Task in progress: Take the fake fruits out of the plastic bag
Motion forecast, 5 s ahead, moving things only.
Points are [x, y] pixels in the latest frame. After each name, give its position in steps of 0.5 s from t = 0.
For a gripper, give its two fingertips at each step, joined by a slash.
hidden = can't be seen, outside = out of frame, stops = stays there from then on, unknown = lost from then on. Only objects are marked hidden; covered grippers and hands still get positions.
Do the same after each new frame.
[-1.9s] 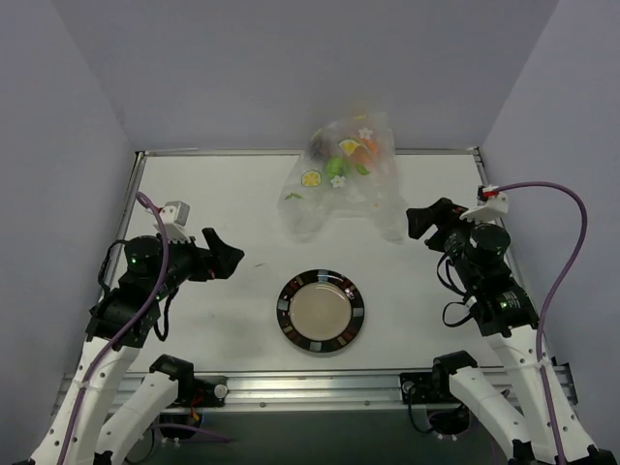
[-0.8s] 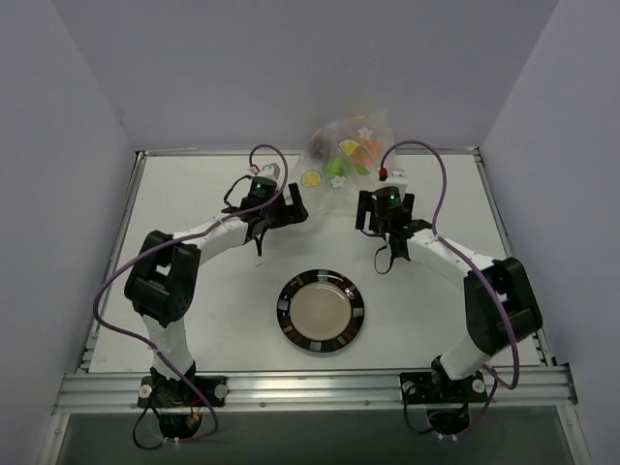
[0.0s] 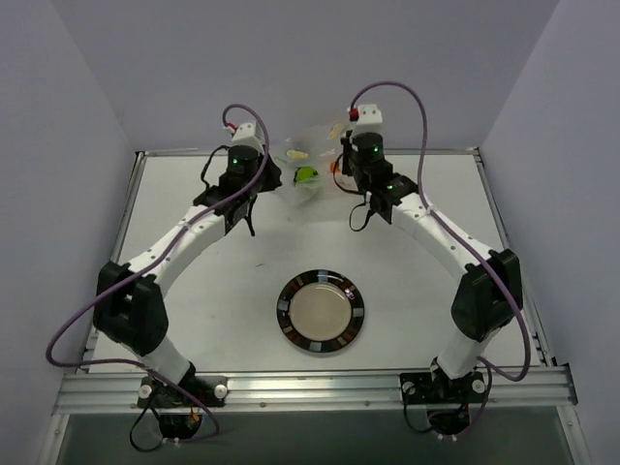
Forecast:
translucent printed plastic bag: [317, 165] [310, 187] [314, 181] [316, 186] [317, 190] [320, 188] [324, 204] [326, 211] [329, 204] stops
orange fake persimmon: [342, 169] [322, 239] [326, 233] [327, 226] [327, 220] [328, 219] [329, 218] [332, 218] [332, 217] [332, 217] [327, 216]
green fake watermelon: [306, 179] [295, 238] [298, 235] [300, 228] [302, 221] [302, 219] [306, 220] [309, 221] [311, 218] stops
dark red fake apple: [304, 158] [301, 216] [302, 211] [300, 206] [297, 200] [296, 200] stops
robot's left gripper: [283, 169]/[283, 169] [250, 156]/[250, 156] [253, 155]/[253, 155] [263, 206]/[263, 206] [273, 197]/[273, 197] [275, 198]/[275, 198] [274, 210]/[274, 210] [284, 229]/[284, 229] [283, 228]/[283, 228] [285, 231]/[285, 231] [286, 232]/[286, 232]
robot's right gripper: [349, 150]/[349, 150] [360, 122]/[360, 122] [359, 107]/[359, 107] [357, 169]/[375, 170] [339, 153]/[344, 153] [302, 188]/[302, 188] [331, 216]/[331, 216] [331, 232]/[345, 231] [328, 210]/[342, 211] stops

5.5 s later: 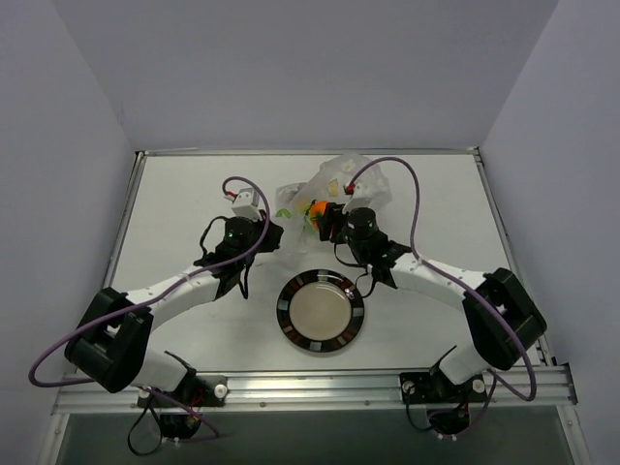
orange fake persimmon: [322, 215] [312, 244] [304, 296] [310, 301] [316, 294] stops
robot's right gripper: [319, 221]/[334, 219] [309, 250]/[323, 245] [300, 305]/[312, 297] [304, 278]/[310, 275] [319, 224]/[320, 224] [312, 209]/[325, 210] [299, 201]/[321, 205] stops

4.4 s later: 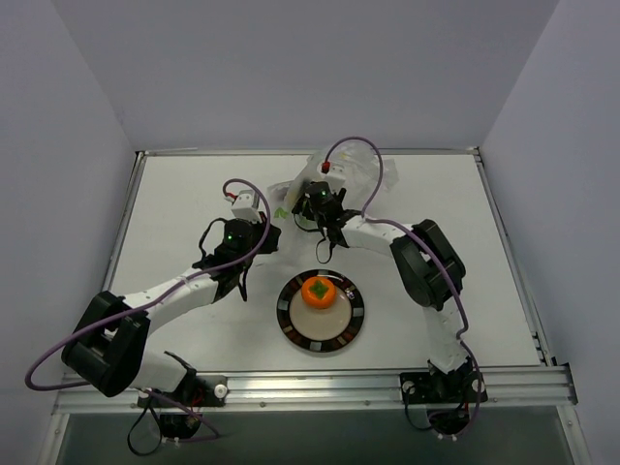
translucent printed plastic bag: [328, 191] [327, 190] [326, 191] [323, 192] [332, 208] [334, 214] [334, 215] [330, 211] [331, 206] stops
green fake watermelon: [309, 213] [311, 210] [308, 212] [304, 212] [316, 235] [321, 243] [321, 244] [312, 229] [302, 254] [296, 302] [299, 315]
dark red fake apple: [285, 194] [283, 193] hidden hidden [295, 204] [294, 205] [293, 206] [290, 202] stops
robot's right gripper: [297, 201]/[317, 206] [299, 198]/[315, 202] [307, 193]/[322, 196] [301, 198]/[314, 199] [303, 211]/[310, 210] [310, 230]/[326, 229] [306, 242]/[332, 241] [302, 229]/[325, 228] [297, 264]/[318, 256] [283, 321]/[301, 306] [288, 329]/[309, 311]

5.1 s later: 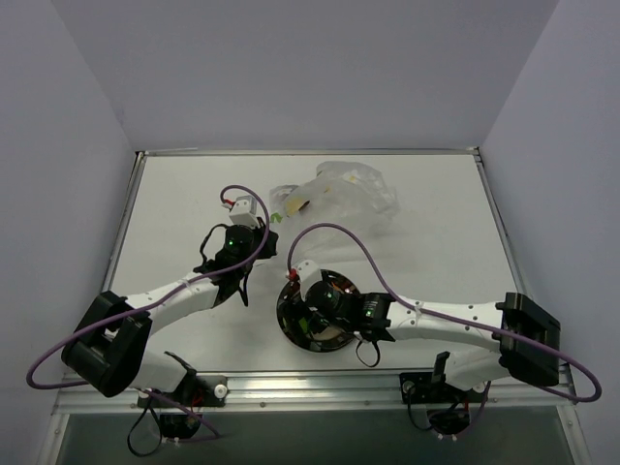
translucent printed plastic bag: [334, 203] [334, 203] [335, 202] [324, 190] [320, 185] [323, 184] [324, 184] [326, 187] [326, 188] [322, 190] [319, 198]
dark red fake apple: [291, 200] [291, 200] [290, 200] [276, 195] [270, 192] [273, 188] [275, 184] [277, 182] [278, 180] [281, 168] hidden
robot's left gripper: [281, 234]/[281, 234] [282, 233]/[282, 233] [284, 234]/[284, 234] [285, 234]/[285, 234] [272, 221]/[295, 217] [224, 199]/[238, 182] [254, 204]/[259, 186] [261, 185]/[263, 173] [268, 185]/[268, 184] [273, 160]/[273, 160] [277, 200]/[277, 200]
robot's right gripper: [287, 327]/[310, 308] [309, 236]/[309, 235] [306, 213]/[306, 213] [283, 190]/[305, 197] [292, 202]/[303, 205] [292, 201]/[302, 202] [292, 206]/[302, 207] [292, 210]/[302, 211] [292, 209]/[303, 210] [301, 211]/[318, 213] [305, 209]/[326, 210]

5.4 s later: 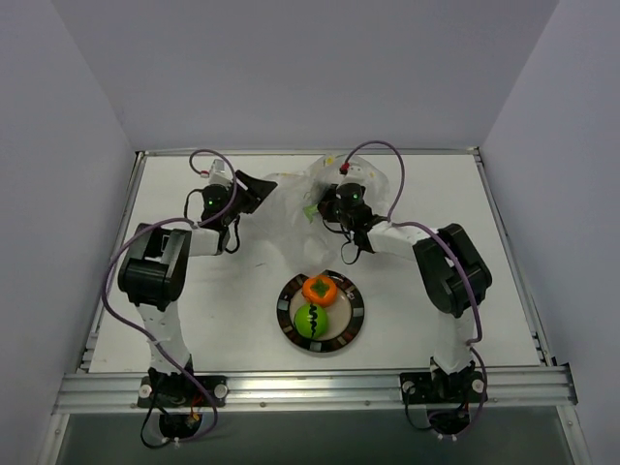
translucent printed plastic bag: [317, 203] [316, 195] [315, 190] [313, 189] [311, 187] [334, 185] [370, 198] [380, 205] [380, 206] [377, 208] [376, 209]
green fake watermelon: [312, 321] [312, 321] [312, 321] [312, 321] [312, 321] [312, 321] [312, 321] [311, 321] [308, 321] [302, 316] [300, 315]
dark red fake apple: hidden hidden hidden hidden [314, 200] [311, 211] [319, 255] [329, 284] [336, 307] [338, 314] [337, 318]
robot's left gripper: [271, 190]/[276, 184] [278, 201]/[297, 194] [289, 246]/[313, 245] [313, 247]/[337, 250] [321, 241]/[321, 241] [293, 213]/[293, 213] [296, 209]/[296, 209] [300, 197]/[300, 197] [305, 180]/[305, 180] stops
robot's right gripper: [309, 203]/[334, 205] [307, 194]/[334, 197] [298, 196]/[322, 196] [300, 204]/[317, 205] [303, 201]/[321, 202] [306, 225]/[325, 223] [315, 275]/[333, 267] [325, 295]/[344, 288] [328, 321]/[349, 314] [327, 329]/[352, 321] [329, 313]/[359, 307]

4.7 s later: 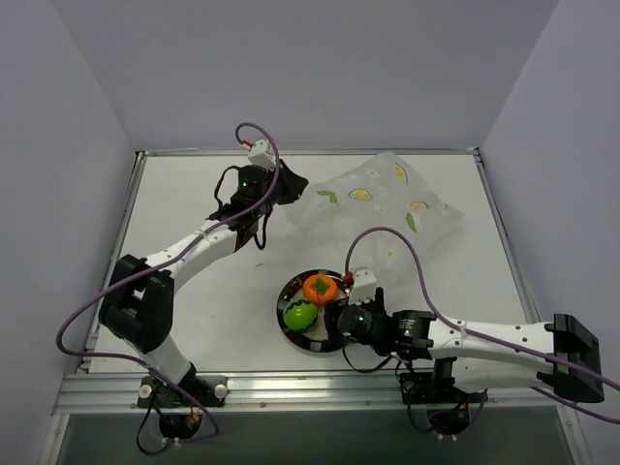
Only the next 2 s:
translucent printed plastic bag: [376, 209] [376, 209] [373, 209] [354, 204] [326, 191]
robot's left gripper: [308, 179]/[308, 179] [295, 190]/[308, 190] [306, 187]/[326, 193] [291, 187]/[291, 187] [270, 200]/[293, 199]
robot's right gripper: [326, 327]/[355, 318] [334, 298]/[363, 294] [345, 277]/[376, 277] [389, 244]/[394, 246] [352, 190]/[365, 195]

